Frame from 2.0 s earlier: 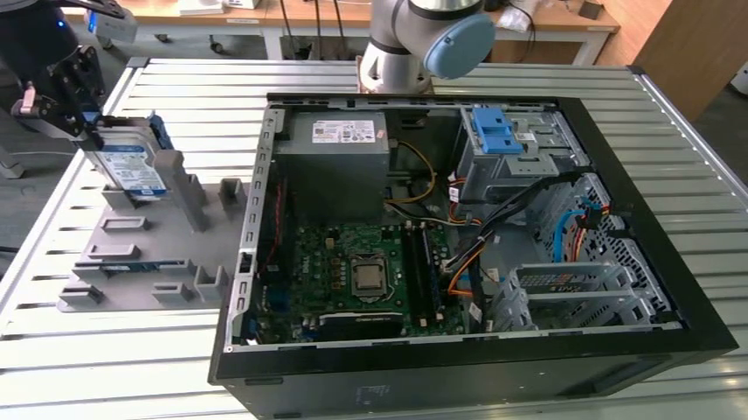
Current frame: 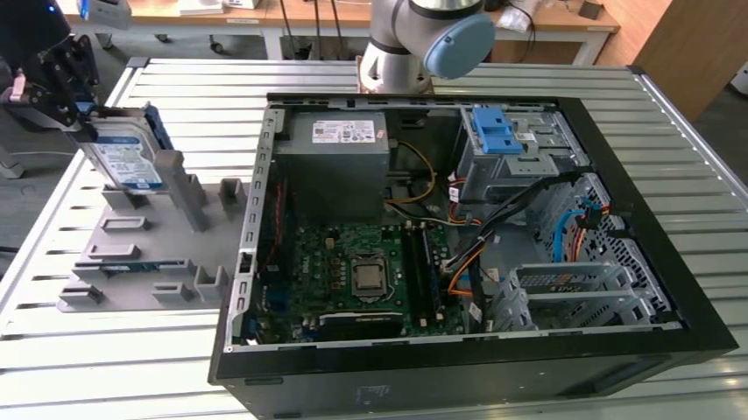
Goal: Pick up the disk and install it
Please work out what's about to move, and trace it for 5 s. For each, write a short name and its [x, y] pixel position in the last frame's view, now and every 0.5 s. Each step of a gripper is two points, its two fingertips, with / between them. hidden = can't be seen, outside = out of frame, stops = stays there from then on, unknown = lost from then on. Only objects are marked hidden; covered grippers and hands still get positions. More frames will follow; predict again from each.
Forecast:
hard disk in blue caddy: [131, 152] [130, 150] [129, 148] [127, 146] [127, 145] [126, 144] [125, 143] [125, 142] [124, 140] stops
gripper: [97, 127]/[88, 141] [95, 124]/[86, 138] [94, 122]/[85, 136] [93, 121]/[84, 135] [92, 119]/[83, 133] [91, 118]/[82, 132] [90, 117]/[81, 131] [90, 116]/[80, 130] [88, 114]/[79, 128] stops

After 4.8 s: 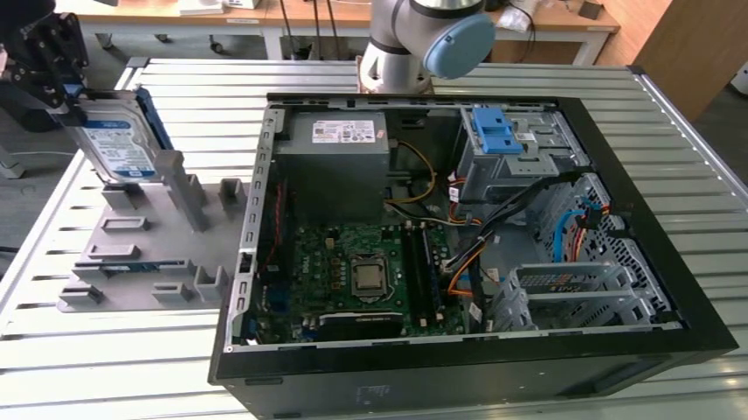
hard disk in blue caddy: [122, 136] [121, 135] [120, 133] [119, 132] [118, 130] [117, 128] [115, 126] [114, 124] [113, 122] stops
gripper: [86, 111]/[77, 125] [85, 108]/[75, 123] [84, 107]/[74, 121] [82, 105]/[72, 119] [81, 103]/[71, 117] [80, 101]/[70, 115] [78, 99]/[68, 113] [77, 97]/[67, 111] [76, 94]/[65, 109] stops

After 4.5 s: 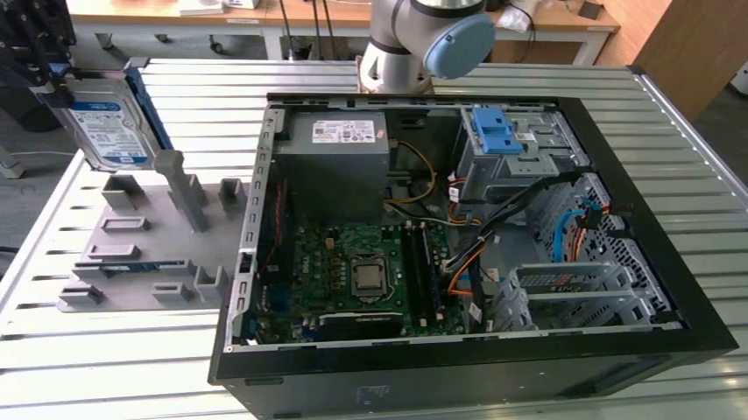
hard disk in blue caddy: [112, 120] [111, 119] [109, 117] [109, 115] [108, 112] [107, 110] [105, 108] [104, 106] [103, 104] stops
gripper: [74, 92]/[63, 106] [73, 90]/[62, 104] [71, 88]/[60, 102] [70, 86]/[59, 100] [68, 84]/[57, 98] [67, 81]/[56, 96] [65, 79]/[54, 93] [64, 77]/[52, 91] [62, 74]/[50, 88] stops

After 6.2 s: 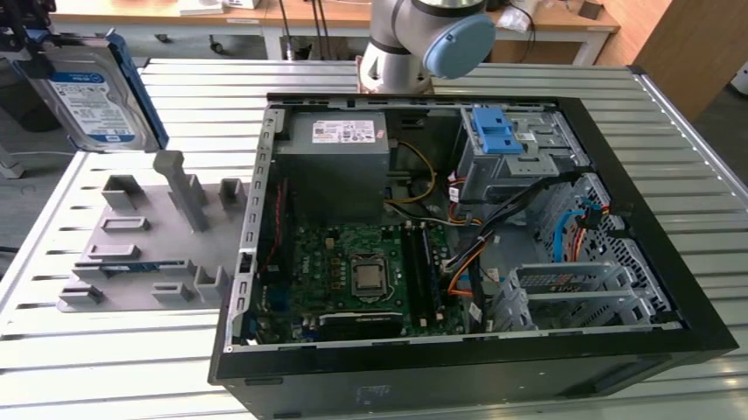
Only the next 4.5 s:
hard disk in blue caddy: [97, 94] [95, 92] [93, 89] [92, 87] [90, 84] [89, 83] [88, 81] stops
gripper: [55, 63]/[43, 77] [53, 61]/[41, 75] [52, 58]/[39, 72] [50, 56]/[37, 70] [48, 53]/[35, 67] [47, 51]/[34, 65] [45, 48]/[32, 62] stops

